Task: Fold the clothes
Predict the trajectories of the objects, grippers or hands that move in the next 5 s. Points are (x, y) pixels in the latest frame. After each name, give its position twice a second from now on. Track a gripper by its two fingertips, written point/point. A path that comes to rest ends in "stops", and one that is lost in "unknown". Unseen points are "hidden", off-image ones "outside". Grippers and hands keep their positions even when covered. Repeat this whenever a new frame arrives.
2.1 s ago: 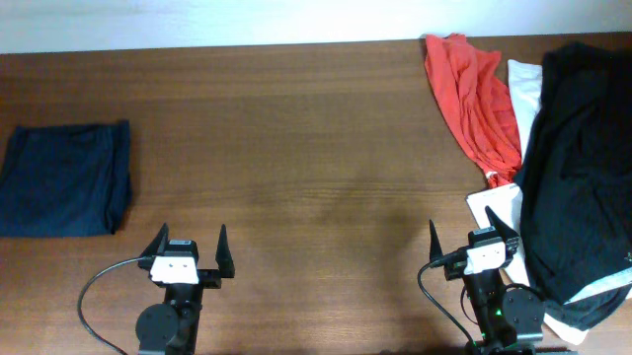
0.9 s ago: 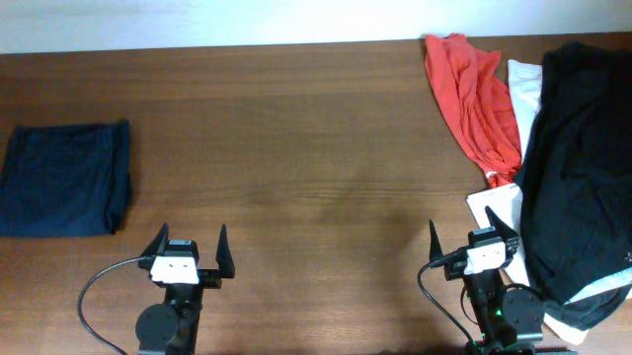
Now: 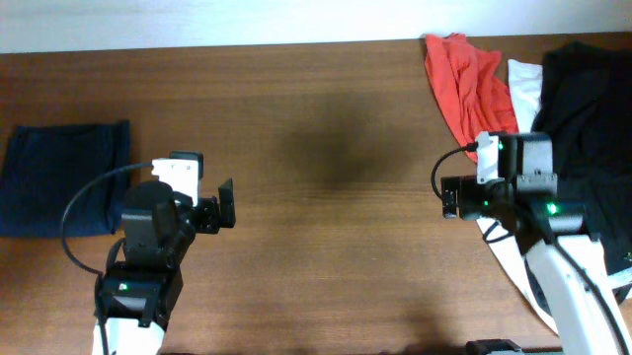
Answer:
black shorts: (580, 192) (580, 192) (545, 179) (471, 173) (440, 172) (391, 172) (325, 169) (300, 168) (299, 169) (278, 185) (279, 185)
red garment: (475, 106) (475, 106) (475, 106) (475, 104) (474, 104) (472, 104) (464, 102) stops
robot's left gripper: (176, 179)/(229, 183) (177, 178)/(230, 182) (177, 178)/(230, 182) (178, 178)/(230, 182) (273, 208)/(310, 211) (324, 234)/(324, 234) (170, 189)/(212, 169) (229, 286)/(255, 257) (230, 273)/(232, 269) (188, 286)/(188, 286) (188, 286)/(188, 286)
robot's right gripper: (446, 194)/(498, 189) (517, 231)/(546, 239) (529, 163)/(529, 163) (333, 173)/(380, 156) (443, 165)/(498, 167) (444, 170)/(500, 171) (443, 170)/(499, 174) (441, 169)/(496, 175) (440, 168)/(495, 174) (400, 234)/(434, 246) (402, 250)/(403, 250)

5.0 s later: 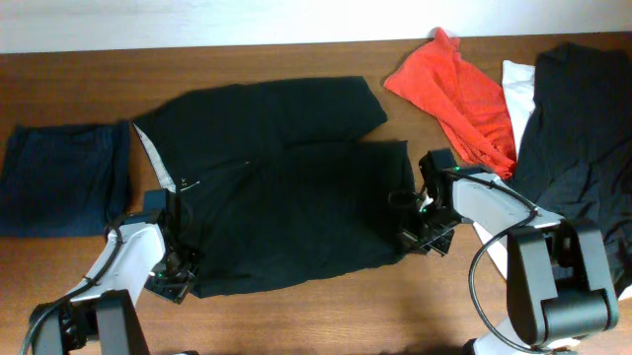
black shorts: (278, 185) (294, 182) (311, 179) (312, 172) (312, 172) (312, 172) (292, 179) (272, 187) (275, 189) (303, 184) (312, 186)
robot's left gripper: (188, 286)/(188, 286) (204, 242)/(204, 242) (195, 225)/(195, 225) (190, 202)/(190, 202) (140, 196)/(161, 157) (189, 232)/(212, 204) (174, 198)/(174, 198) (177, 181)/(177, 181) (180, 175)/(180, 175) (299, 164)/(299, 164) (318, 148)/(342, 145)
robot's right gripper: (402, 251)/(403, 251) (465, 204)/(465, 205) (443, 113)/(444, 113) (384, 77)/(385, 77) (370, 84)/(411, 80) (380, 120)/(422, 118) (369, 145)/(369, 145) (244, 245)/(244, 245) (350, 190)/(350, 190) (377, 204)/(377, 204) (389, 203)/(397, 202)

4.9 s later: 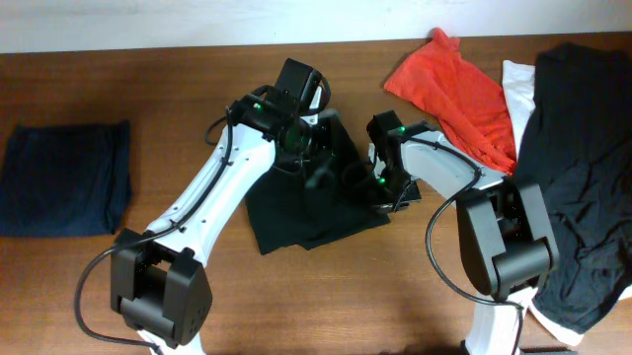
black shorts: (312, 187) (312, 185) (315, 196) (322, 210) (318, 211) (259, 205) (76, 156) (71, 154) (63, 165) (55, 177) (51, 181)
robot's left gripper: (322, 152)/(335, 150) (254, 92)/(277, 85) (234, 207)/(258, 204) (244, 156)/(285, 149) (275, 194)/(295, 190) (230, 196)/(230, 196) (65, 129)/(66, 129) (30, 145)/(30, 145) outside/(5, 165) (134, 133)/(158, 124) (123, 199)/(139, 192)
robot's right gripper: (380, 212)/(385, 211) (350, 161)/(359, 159) (375, 218)/(384, 215) (390, 206)/(405, 202) (392, 207)/(407, 203) (417, 165)/(433, 163) (440, 151)/(458, 150) (441, 154)/(459, 153) (441, 155)/(459, 154) (432, 161)/(453, 161) (433, 168)/(454, 168)

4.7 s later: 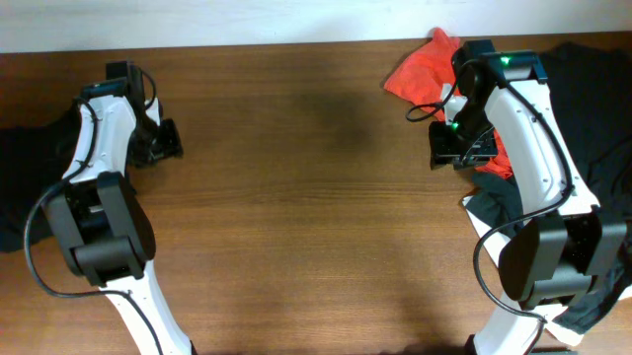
robot's left gripper: (161, 160)/(181, 153) (109, 211)/(125, 204) (165, 161)/(190, 154) (177, 188)/(206, 184) (140, 257)/(201, 253) (160, 261)/(217, 262) (160, 261)/(218, 263) (161, 262)/(218, 263) (161, 262)/(218, 263) (161, 262)/(218, 263) (156, 240)/(214, 245)
robot's right gripper: (433, 167)/(454, 167) (433, 168)/(454, 168) (415, 169)/(454, 171) (429, 178)/(482, 180) (463, 243)/(523, 240) (471, 259)/(533, 256) (460, 244)/(517, 241) (444, 208)/(500, 201) (440, 217)/(493, 210) stops

